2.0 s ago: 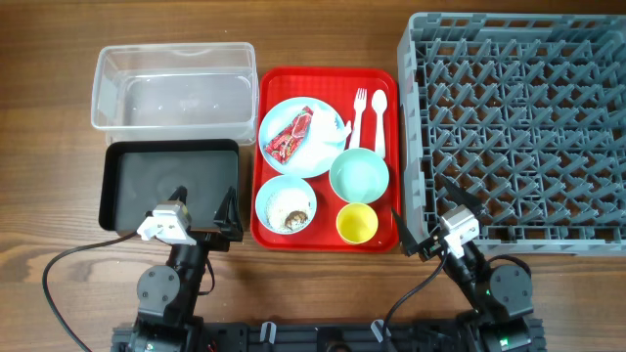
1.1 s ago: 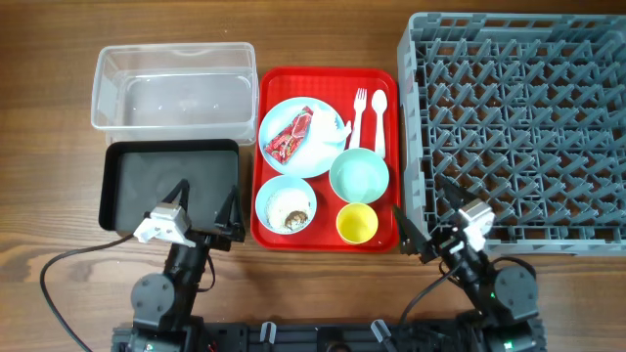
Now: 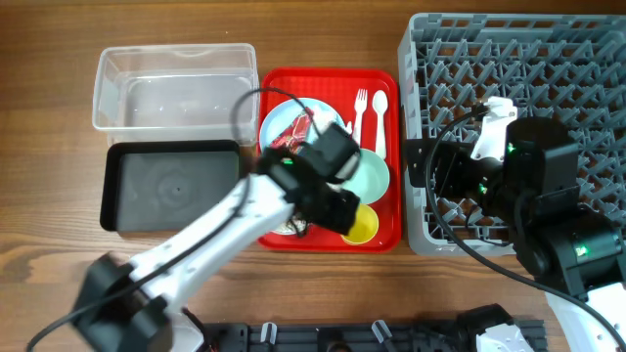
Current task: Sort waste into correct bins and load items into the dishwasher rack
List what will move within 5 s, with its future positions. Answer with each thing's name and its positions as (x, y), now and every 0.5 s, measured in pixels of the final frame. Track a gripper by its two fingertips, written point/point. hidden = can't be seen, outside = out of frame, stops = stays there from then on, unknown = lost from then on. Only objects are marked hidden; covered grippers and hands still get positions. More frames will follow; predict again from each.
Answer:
yellow cup: (357, 223) (342, 195) (311, 141) (310, 144) (310, 146) (341, 148) (416, 172) (444, 216) (446, 220) stops
light blue bowl: (286, 204) (286, 204) (286, 204) (286, 204) (286, 204) (286, 204) (286, 204) (286, 204) (288, 202) (252, 189) (220, 171)
brown food scrap: (296, 220) (296, 220) (296, 220) (296, 220) (296, 220) (296, 220) (296, 220) (296, 220) hidden (215, 188) (199, 183)
white rice: (289, 209) (289, 209) (289, 209) (289, 209) (289, 209) (289, 209) (289, 209) (289, 209) (290, 208) (249, 195) (195, 199)
robot's left gripper: (323, 212)/(351, 222) (330, 225)/(330, 225) (300, 148)/(300, 148) (306, 153)/(308, 152) (309, 152)/(309, 152) (306, 151)/(313, 149) (304, 150)/(314, 147) (301, 151)/(317, 147) (313, 202)/(329, 204) (303, 192)/(303, 192) (222, 156)/(222, 156)
robot's right gripper: (406, 145)/(455, 149) (406, 146)/(456, 151) (334, 171)/(347, 134) (316, 174)/(322, 147) (317, 171)/(323, 139) (316, 178)/(321, 145) (456, 191)/(490, 201) (431, 177)/(477, 188) (432, 130)/(483, 138) stops

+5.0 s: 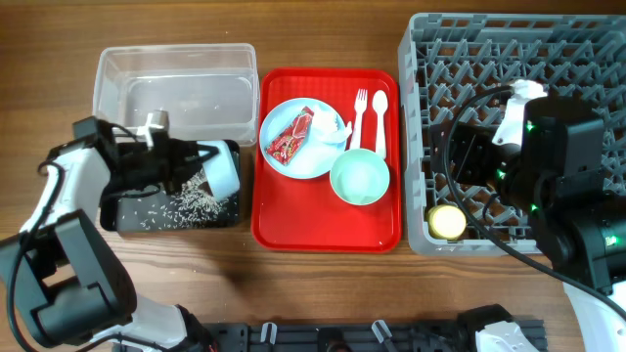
light blue bowl: (220, 170) (207, 164) (232, 192) (248, 199) (264, 206) (281, 213) stops
crumpled white napkin: (330, 126) (330, 126) (330, 126) hidden hidden hidden hidden (186, 116) (186, 116) hidden hidden
brown food scrap: (197, 183) (198, 199) hidden hidden hidden hidden (198, 199) hidden hidden (198, 199) (198, 199)
robot's left gripper: (218, 152)/(218, 152) (199, 147)/(199, 147) (247, 178)/(247, 178) (286, 209)/(313, 210) (315, 144)/(344, 148) (311, 123)/(343, 128) (243, 63)/(245, 63) (275, 89)/(308, 96) (301, 134)/(301, 135) (226, 71)/(240, 71) (212, 86)/(272, 91)
robot's right gripper: (431, 131)/(482, 139) (431, 132)/(482, 139) (431, 130)/(482, 137) (431, 131)/(482, 138) (430, 133)/(483, 139) (425, 132)/(478, 140) (425, 134)/(478, 142) (425, 135)/(478, 142) (425, 136)/(478, 144) (425, 139)/(478, 147) (424, 142)/(479, 150)

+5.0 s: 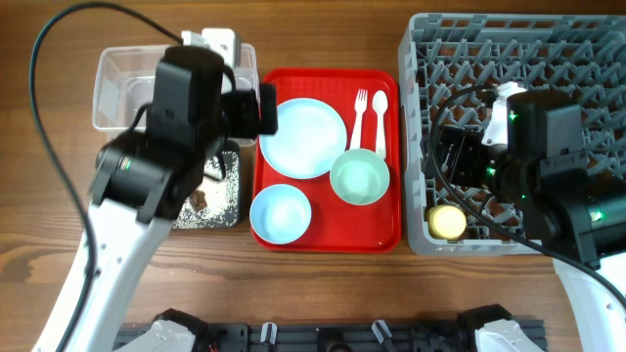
mint green bowl: (359, 176) (359, 176) (359, 176) (359, 176) (359, 176) (359, 176) (359, 176) (361, 177) (361, 177) (356, 185) (407, 120)
robot's left gripper: (212, 86)/(272, 91) (218, 99)/(278, 107) (180, 121)/(239, 127) (166, 183)/(220, 187) (178, 186)/(228, 189) stops
robot's right gripper: (424, 142)/(479, 150) (424, 142)/(479, 150) (423, 142)/(479, 150) (423, 141)/(479, 150) (423, 141)/(479, 150) (372, 164)/(417, 155) (344, 168)/(384, 160) (370, 174)/(379, 172) (364, 151)/(389, 144) (382, 179)/(383, 179) (452, 123)/(452, 123)

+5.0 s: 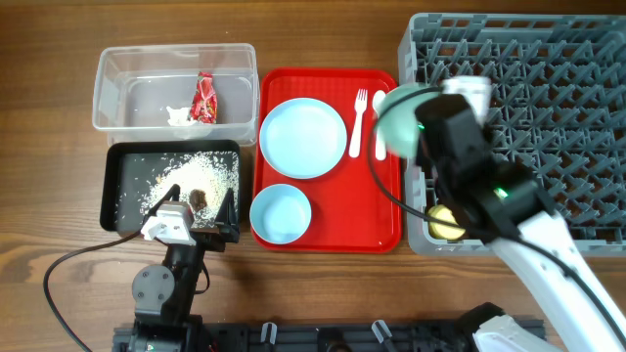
light blue bowl: (281, 213) (281, 213) (281, 213) (281, 213) (281, 213) (281, 213) (281, 213) (287, 222) (321, 183) (430, 126) (562, 120)
mint green bowl: (407, 120) (508, 103) (513, 103) (513, 98) hidden hidden (454, 128) stops
robot's right gripper: (452, 123)/(452, 123) (548, 104)/(548, 104) (524, 104)/(524, 104) (523, 98)/(523, 97) (507, 103)/(511, 101) (461, 102)/(488, 96) (299, 224)/(317, 211) (311, 213)/(317, 209) (313, 208)/(313, 208) (566, 104)/(566, 104) (611, 122)/(611, 122)

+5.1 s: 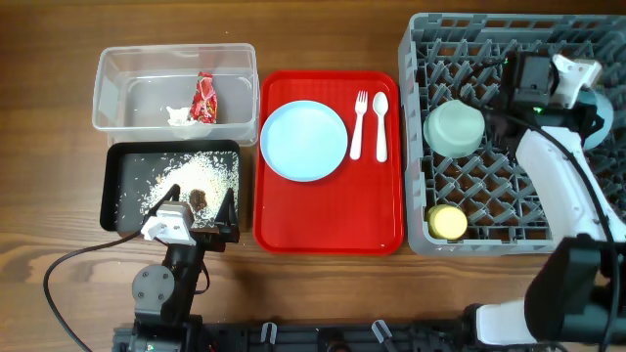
light blue bowl: (589, 118) (552, 114) hidden (511, 152) (511, 152) (511, 152) hidden hidden (511, 152) stops
light blue plate: (303, 141) (303, 141) (303, 141) (303, 141) (304, 144) (343, 137) (496, 61) (511, 60) (495, 45) stops
robot's right gripper: (602, 122)/(602, 122) (563, 120)/(565, 120) (522, 114)/(551, 115) (333, 158)/(357, 150) (336, 162)/(348, 166) (365, 137)/(365, 137) (568, 69)/(569, 69) (530, 55)/(559, 44) (381, 121)/(413, 107) (344, 136)/(365, 134) (361, 125)/(371, 125)

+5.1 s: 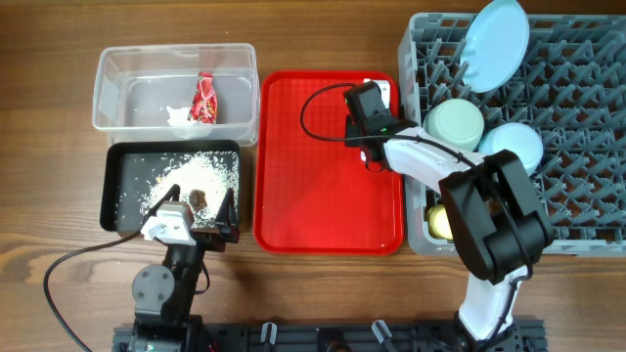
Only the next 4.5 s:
white plastic fork: (366, 125) hidden hidden hidden hidden hidden hidden (441, 90) stops
white plastic spoon: (380, 126) (380, 126) (380, 126) (402, 96) (424, 66) (428, 66) (433, 66) stops
robot's right gripper: (364, 124)/(370, 124) (396, 93)/(400, 92) (369, 110)/(392, 103) (372, 130)/(382, 128) (424, 81)/(430, 80) (433, 78)/(465, 73) (427, 174)/(476, 171) (428, 187)/(481, 177) (424, 185)/(475, 175) (424, 185)/(475, 175)

